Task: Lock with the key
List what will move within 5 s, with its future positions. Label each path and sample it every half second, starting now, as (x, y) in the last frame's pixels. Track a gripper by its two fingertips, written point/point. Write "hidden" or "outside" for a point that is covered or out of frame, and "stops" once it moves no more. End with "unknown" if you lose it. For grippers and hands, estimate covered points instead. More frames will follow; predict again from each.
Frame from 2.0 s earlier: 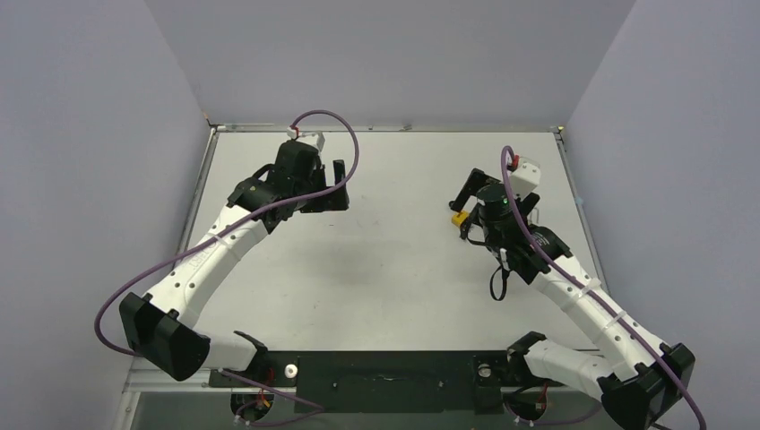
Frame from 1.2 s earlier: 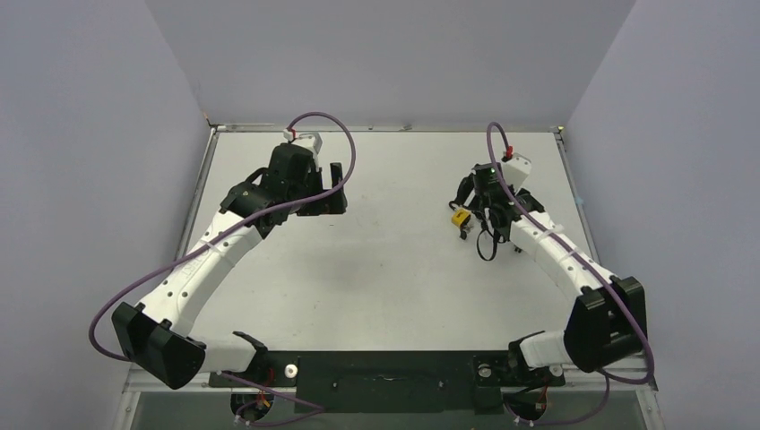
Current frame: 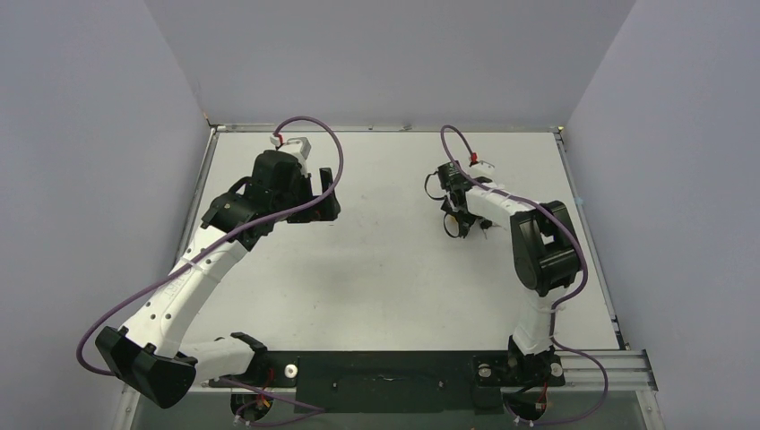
yellow padlock: (460, 216) (442, 207) (424, 197) (407, 203) (400, 209) (401, 213) (403, 209) (403, 206) stops
robot's left gripper: (303, 208)/(338, 207) (308, 209)/(342, 208) (338, 188)/(364, 198) (377, 190)/(390, 219) (381, 193)/(392, 221) (384, 201)/(390, 216) (389, 214)/(393, 223) (387, 208)/(392, 216) (389, 208)/(395, 216) (388, 202)/(394, 208) (386, 201)/(391, 206)
robot's right gripper: (456, 212)/(466, 217) (452, 213)/(462, 217) (430, 190)/(441, 192) (407, 207)/(416, 206) (402, 211)/(411, 208) (404, 212)/(414, 210) (405, 206)/(415, 204) (403, 204)/(414, 202) stops

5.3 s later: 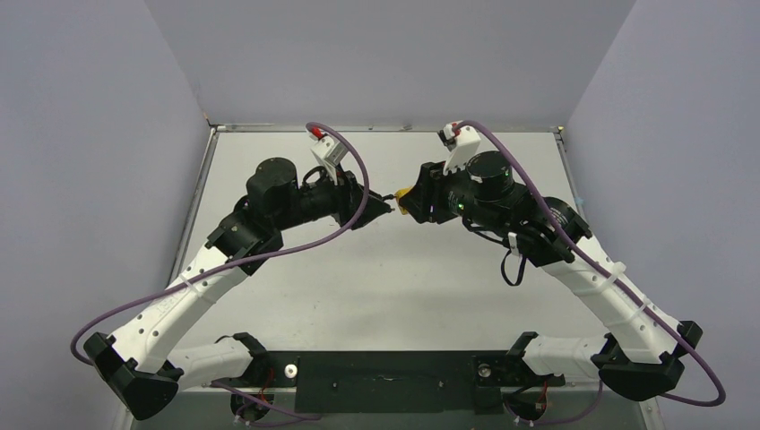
yellow padlock: (400, 201) (400, 201) (400, 201) (396, 194) (389, 184) (394, 181) (396, 184) stops
silver keys: hidden hidden hidden hidden (407, 186) (418, 184) (424, 184) hidden hidden hidden hidden
robot's left gripper: (382, 198)/(389, 204) (382, 198)/(389, 204) (386, 200)/(389, 203) (380, 196)/(380, 196) (371, 179)/(371, 179) stops
robot's right gripper: (402, 200)/(414, 197) (402, 201)/(414, 198) (402, 201)/(414, 198) (393, 193)/(421, 186) (418, 165)/(435, 154) (403, 191)/(406, 166) (397, 194)/(400, 178) stops

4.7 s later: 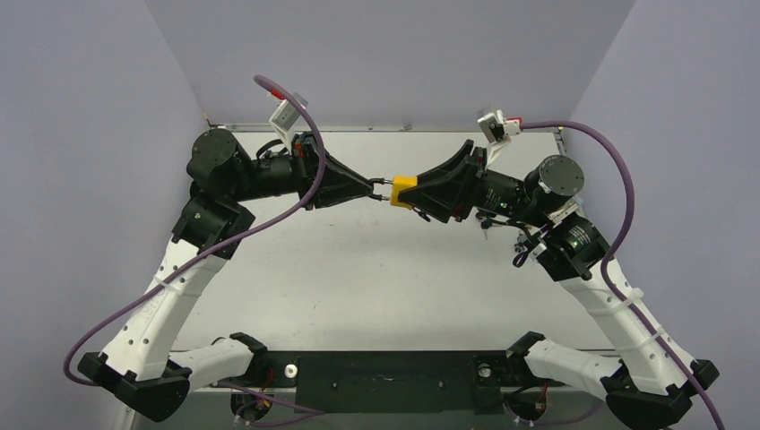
yellow padlock: (398, 191) (393, 184) (387, 178) (389, 172) (391, 167) (394, 158) (397, 145) (400, 137) (401, 141) (398, 160) (395, 179)
robot's left gripper: (373, 186)/(373, 186) (371, 180)/(371, 180) (372, 174)/(372, 175) (377, 170)/(377, 171) (379, 168)/(379, 168) (385, 161)/(385, 161) (388, 151)/(388, 151) (394, 142)/(394, 142) (399, 131)/(399, 131) (390, 144)/(390, 144) (382, 183)/(382, 183)
robot's right gripper: (400, 192)/(402, 187) (392, 185)/(394, 182) (385, 179)/(388, 176) (387, 173)/(391, 170) (386, 168)/(391, 165) (388, 158)/(393, 154) (387, 144)/(392, 140) (391, 137)/(397, 133) (394, 128)/(399, 124) (388, 139)/(394, 136) (377, 189)/(390, 181)

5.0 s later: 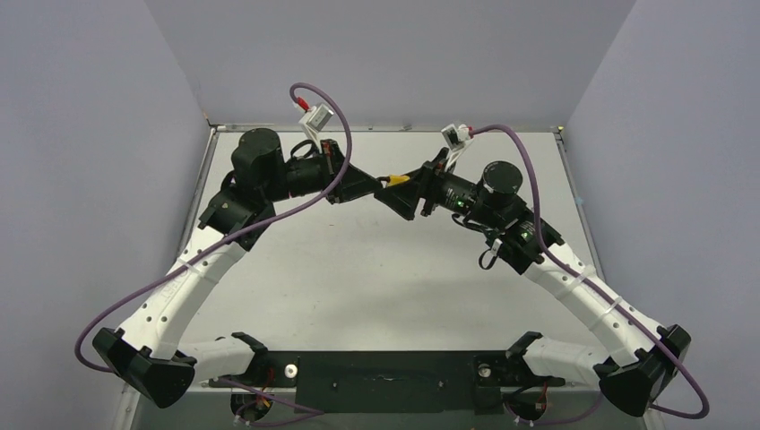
yellow padlock: (394, 181) (391, 199) (391, 196) (391, 196) (388, 194) (371, 166) (348, 176) (346, 177) stops
silver keys: hidden (408, 210) (411, 204) (411, 203) (410, 203) (420, 205) (401, 172) (373, 174) stops
robot's left gripper: (382, 184)/(382, 184) (377, 194)/(378, 195) (376, 190)/(376, 190) (376, 190)/(376, 191) (373, 187)/(373, 187) (357, 161)/(357, 161) (341, 170)/(341, 169) (337, 174)/(338, 173) (337, 179)/(337, 178) (311, 183)/(319, 176) (345, 195)/(357, 191)
robot's right gripper: (378, 191)/(391, 183) (412, 193)/(416, 183) (415, 204)/(414, 195) (405, 213)/(405, 208) (406, 207)/(407, 205) (415, 203)/(416, 201) (400, 164)/(402, 164) (372, 164)/(373, 164) (361, 170)/(361, 170) (368, 150)/(390, 159) (474, 176)/(496, 190)

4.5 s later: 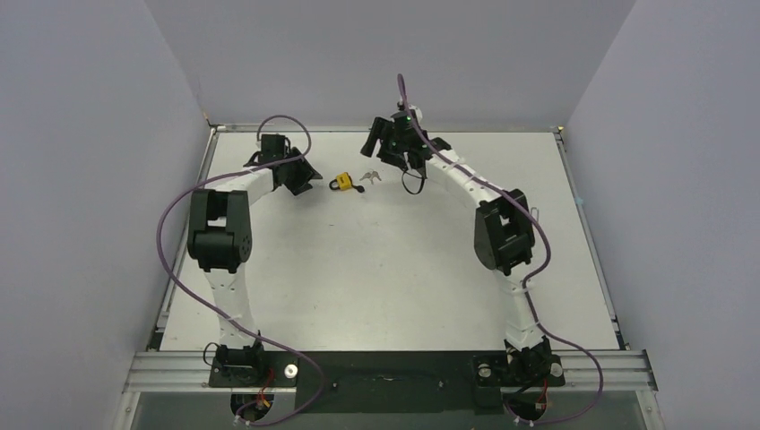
orange padlock: hidden hidden hidden hidden hidden hidden (412, 221) (392, 235) stops
black-headed keys: hidden hidden (484, 222) (484, 222) (484, 222) (466, 227) (422, 252) (416, 267) stops
robot's left gripper: (313, 185)/(320, 178) (343, 191)/(355, 186) (351, 215)/(363, 212) (352, 218)/(364, 215) (352, 221)/(363, 219) (356, 222)/(367, 219) (367, 206)/(375, 206) (373, 203)/(377, 207) (379, 202)/(377, 210) (380, 220)/(375, 228) (379, 227)/(378, 230)
robot's right gripper: (365, 152)/(386, 160) (470, 173)/(492, 186) (483, 203)/(501, 217) (480, 203)/(494, 217) (483, 203)/(491, 212) (458, 211)/(469, 217) (404, 229)/(414, 226) (390, 245)/(395, 240) stops

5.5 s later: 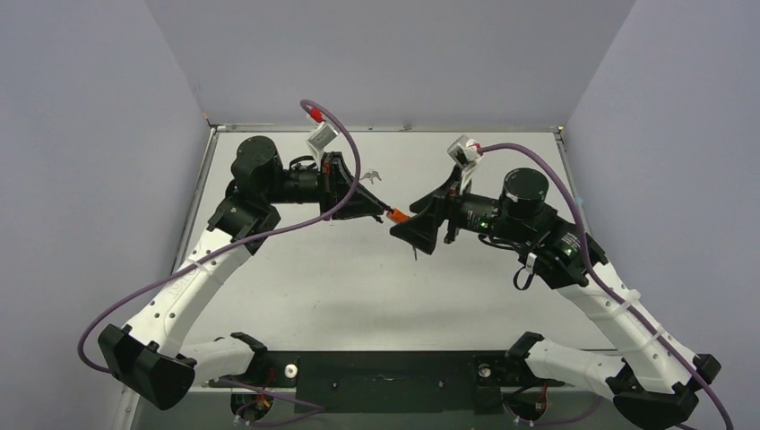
orange padlock: (394, 215) (389, 165) (384, 138) (384, 138) (384, 142) (387, 162) (387, 178) (386, 187) stops
black-headed keys: (414, 245) (419, 193) (420, 167) (419, 167) (422, 173) (427, 189) (427, 201) (425, 208) (421, 214) (419, 210) (407, 215)
robot's left gripper: (385, 208)/(385, 208) (376, 150)/(376, 150) (367, 127)/(367, 127) (367, 127)/(367, 127) (368, 129)/(368, 129) (366, 164)/(367, 169) (362, 178)/(363, 186) (366, 183)/(366, 183) (370, 190)/(370, 190) (378, 187)/(378, 187) (389, 170)/(389, 170)
robot's right gripper: (393, 226)/(408, 209) (419, 157)/(429, 141) (393, 142)/(398, 125) (390, 143)/(392, 134) (388, 146)/(389, 141) (394, 166)/(395, 161) (396, 183)/(396, 178) (395, 191)/(396, 186) (387, 200)/(387, 195) (387, 190)/(388, 185) (380, 195)/(382, 190)

